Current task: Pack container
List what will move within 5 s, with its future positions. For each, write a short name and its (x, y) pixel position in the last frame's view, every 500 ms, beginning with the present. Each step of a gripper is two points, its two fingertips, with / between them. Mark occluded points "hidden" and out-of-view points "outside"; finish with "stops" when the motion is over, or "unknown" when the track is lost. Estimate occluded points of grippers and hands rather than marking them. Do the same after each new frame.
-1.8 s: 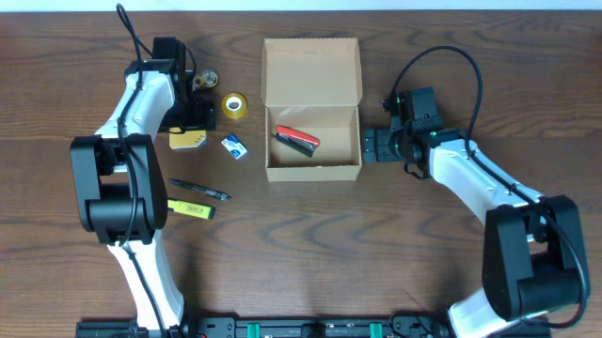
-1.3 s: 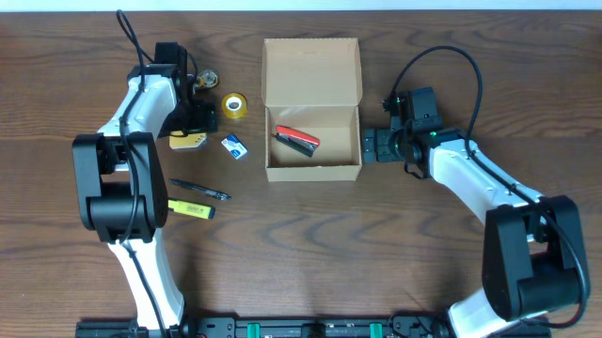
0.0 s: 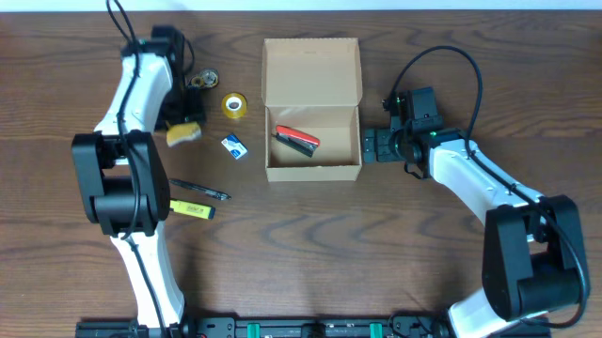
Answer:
yellow sticky note pad: (184, 131) (238, 92) (265, 99) (277, 115) (302, 137) (302, 140) (298, 150) (294, 159) stops
robot's left gripper: (171, 128)/(197, 124) (224, 81)/(253, 86) (253, 87)/(283, 90) (264, 104)/(293, 106) (295, 128)/(323, 134) (296, 123)/(324, 129) (283, 147)/(311, 151) (286, 150)/(313, 150) (279, 156)/(307, 155) (276, 155)/(311, 154) (274, 154)/(314, 154)

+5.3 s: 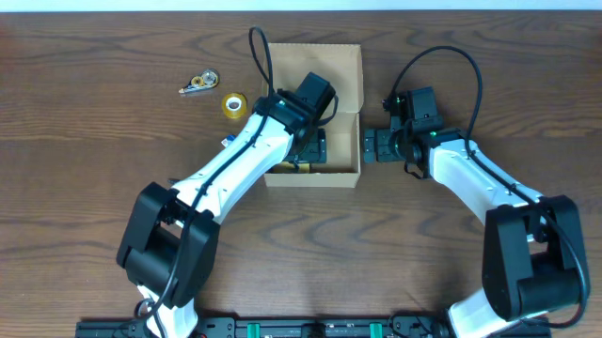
robot's left gripper: (274, 152)/(314, 152) (274, 99)/(317, 104) (170, 73)/(214, 64) (176, 79)/(213, 72) (200, 91)/(235, 94) (222, 92)/(257, 100) (218, 96)/(255, 105) (217, 98)/(253, 105) (212, 100)/(248, 105) (213, 102)/(247, 106) (211, 103)/(240, 104)

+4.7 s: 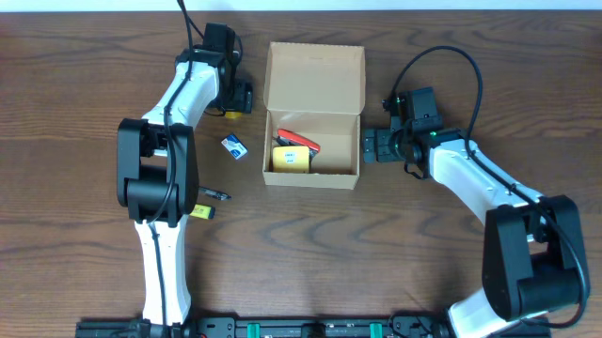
yellow tape roll: (233, 105) (228, 105) (230, 87) (233, 70) (241, 56) (269, 61) (299, 97) hidden hidden hidden (330, 125)
robot's left gripper: (212, 102)/(244, 105) (211, 104)/(237, 105) (213, 107)/(234, 107) (202, 92)/(224, 92) (234, 49)/(258, 49) (266, 53)/(289, 58) (297, 90)/(313, 105) (329, 112)/(339, 130) (332, 122)/(341, 140) (339, 120)/(347, 138) (327, 117)/(342, 132)

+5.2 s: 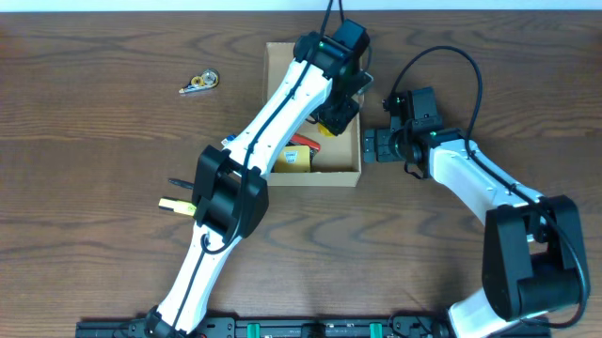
yellow tape roll: (329, 124) (332, 125) (334, 127) (333, 126) (335, 130) (335, 142) stops
robot's left gripper: (324, 117)/(341, 129) (325, 123)/(344, 132) (326, 124)/(347, 129) (323, 122)/(345, 125) (325, 124)/(349, 127) (326, 125)/(352, 129) (303, 106)/(326, 110) (231, 64)/(235, 64) (162, 44)/(163, 44) (145, 46)/(146, 45) (161, 53)/(161, 52)

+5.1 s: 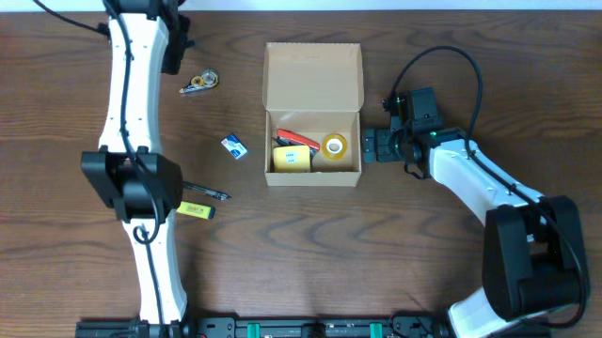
robot's left gripper: (169, 58)/(169, 58) (169, 54)/(169, 53) (192, 81)/(191, 73) (196, 89)/(189, 64) (203, 94)/(194, 72) (203, 94)/(195, 76) (200, 87)/(197, 81) (203, 88)/(200, 79) (169, 43)/(174, 29) (172, 42)/(193, 44) (181, 49)/(208, 68)

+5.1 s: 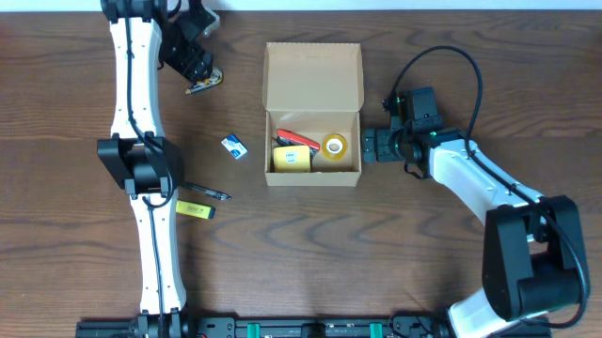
clear correction tape dispenser: (206, 80) (206, 80) (206, 80) (206, 80) (206, 80) (206, 80) (206, 76) (202, 59) (215, 15) (258, 23) (290, 58)
robot's left gripper: (185, 55)/(209, 76) (190, 62)/(205, 89) (196, 60)/(210, 88) (200, 68)/(212, 95) (202, 68)/(214, 94) (205, 70)/(215, 92) (205, 73)/(210, 84) (200, 60)/(207, 71) (205, 13)/(218, 19) (249, 16)/(263, 21) (286, 57)/(297, 64)

